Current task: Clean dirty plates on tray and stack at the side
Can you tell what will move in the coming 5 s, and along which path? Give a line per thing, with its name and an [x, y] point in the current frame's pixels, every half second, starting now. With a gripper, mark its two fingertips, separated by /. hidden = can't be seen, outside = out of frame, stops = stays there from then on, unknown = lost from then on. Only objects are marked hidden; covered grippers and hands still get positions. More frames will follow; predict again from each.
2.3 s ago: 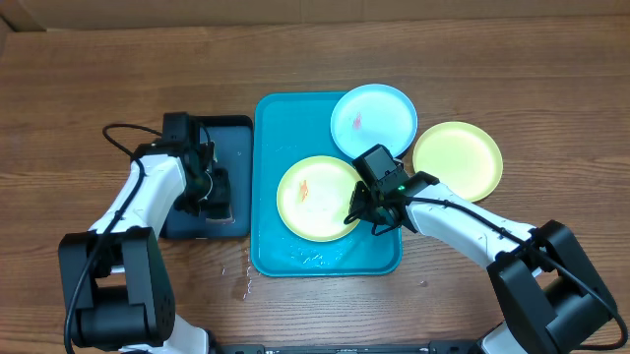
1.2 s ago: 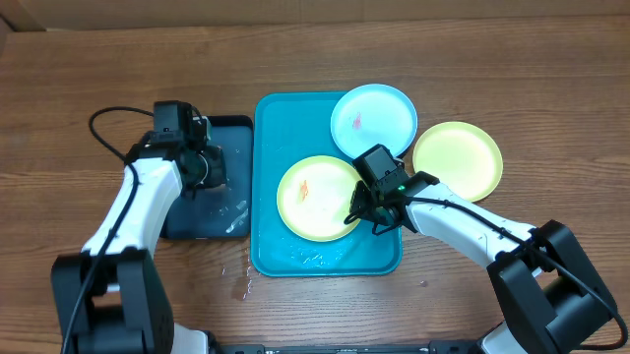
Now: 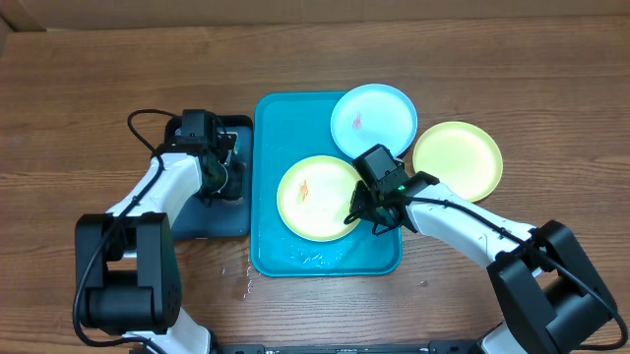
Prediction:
green and pink sponge: [231, 183] [224, 173] [227, 181] [225, 182] [224, 181] [224, 180] [221, 175] [216, 168] [212, 160] [223, 146] [281, 167]
robot's left gripper: [232, 187]/[232, 187] [222, 176]/[222, 176] [222, 186]/[232, 184] [219, 185]/[229, 184] [221, 185]/[225, 184] [223, 182]/[224, 182] [209, 160]/[210, 160] [206, 163]/[206, 163] [206, 162]/[206, 162] [209, 142]/[209, 142] [290, 167]/[290, 167]
robot's right gripper: [358, 206]/[372, 210] [358, 206]/[372, 209] [358, 206]/[372, 210] [358, 206]/[372, 210] [358, 206]/[372, 210] [355, 205]/[374, 210] [356, 204]/[373, 209] [362, 206]/[366, 207] [363, 205]/[363, 205] stops

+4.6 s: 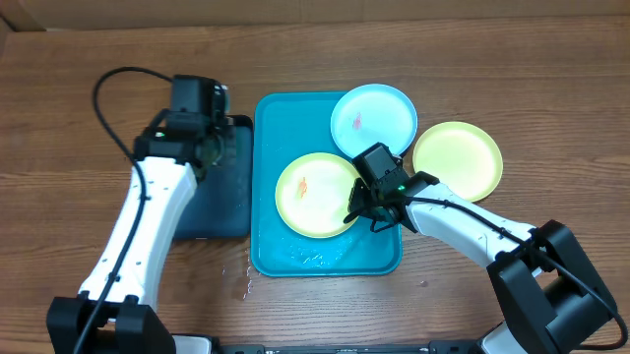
green and pink sponge: [225, 143] [294, 173] [293, 178] [291, 178] [290, 182] [292, 185] [293, 185] [302, 196] [297, 177] [299, 183] [310, 187]
robot's left gripper: [222, 143]/[223, 143] [294, 173]/[294, 173] [293, 179]/[293, 179] [289, 182]/[289, 182] [289, 183]/[289, 184] [291, 188]/[291, 188] [294, 190]/[294, 190] [310, 193]/[310, 193] [301, 168]/[302, 168] [296, 188]/[297, 188] [312, 198]/[313, 198]

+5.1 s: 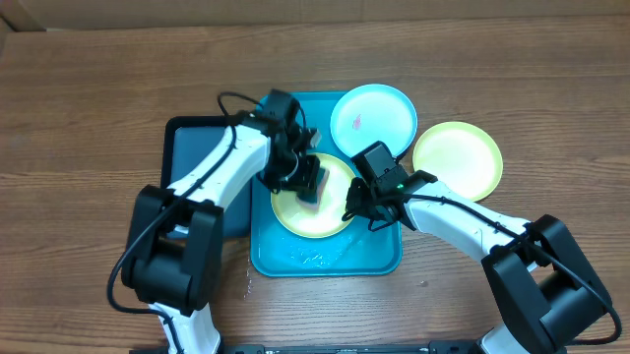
green and pink sponge: [313, 188] [313, 191] [312, 194] [312, 197] [306, 170] [297, 186] [317, 196] [270, 148] [220, 184] [223, 198] [222, 199]
robot's left gripper: [312, 188]/[313, 188] [294, 178]/[294, 178] [293, 192]/[293, 192] [312, 198]/[312, 198] [300, 172]/[300, 172] [293, 185]/[293, 186] [316, 196]/[317, 196] [265, 151]/[265, 151] [217, 186]/[221, 186] [205, 184]/[231, 180] [134, 146]/[168, 113]

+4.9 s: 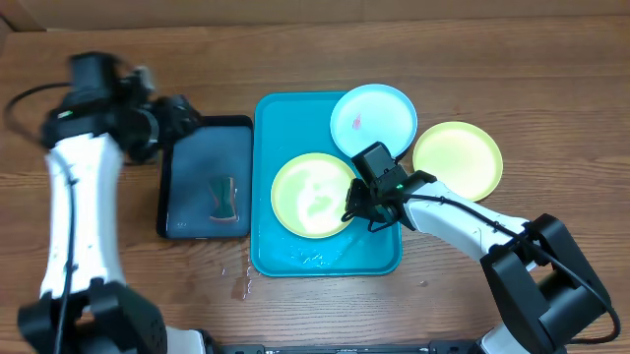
yellow plate: [313, 196] [311, 197] [298, 140] [238, 146] [209, 115] [182, 80] [167, 60] [164, 55] [176, 97] [249, 120] [361, 129]
robot's left gripper: [158, 139]/[194, 115] [107, 164]/[138, 126] [100, 168]/[133, 129] stops
robot's right gripper: [352, 204]/[362, 207] [355, 206]/[355, 206] [342, 149]/[343, 150] [284, 153]/[284, 153] [263, 120]/[264, 120] [238, 64]/[238, 64] [228, 52]/[228, 52] [230, 50]/[230, 50] [238, 101]/[238, 101] [295, 86]/[295, 86] [501, 109]/[501, 109]

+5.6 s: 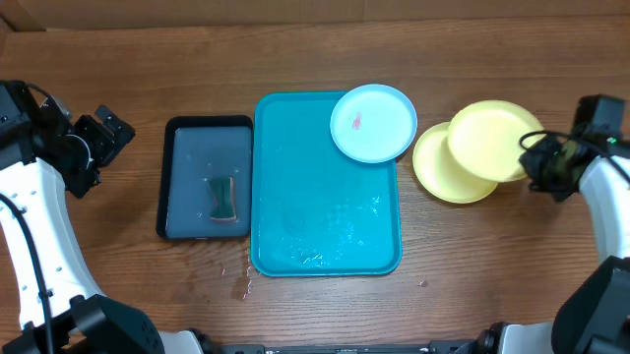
yellow plate: [496, 141] [472, 153] [457, 160] stops
light blue plate: [374, 123] [374, 123] [374, 123] [374, 123] [374, 123] [374, 123] [374, 123] [373, 123] [350, 140] [321, 161] [317, 164]
robot's right gripper: [528, 172]/[528, 173] [504, 187]/[504, 187] [481, 180]/[497, 194] [479, 135]/[500, 147] [411, 108]/[441, 115] [412, 120]/[433, 125] [413, 120]/[424, 123] [411, 127]/[419, 129] [403, 137]/[403, 137] [355, 165]/[362, 167] [361, 164]/[366, 164]

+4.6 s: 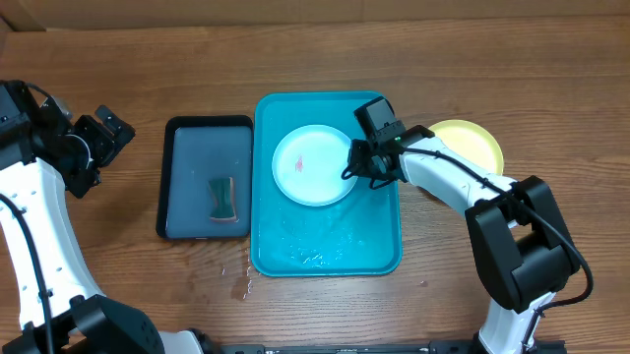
robot's left gripper: [99, 169]/[132, 129] [99, 169]/[132, 129] [99, 169]/[132, 129] [99, 169]/[132, 129] [99, 169]/[132, 129] [119, 182]/[150, 149] [184, 180]/[217, 172] [196, 195]/[221, 189] [212, 203]/[229, 199] [216, 198]/[228, 196] [223, 203]/[224, 203]
robot's right gripper: [356, 164]/[366, 166] [361, 165]/[366, 166] [366, 170]/[366, 170] stops

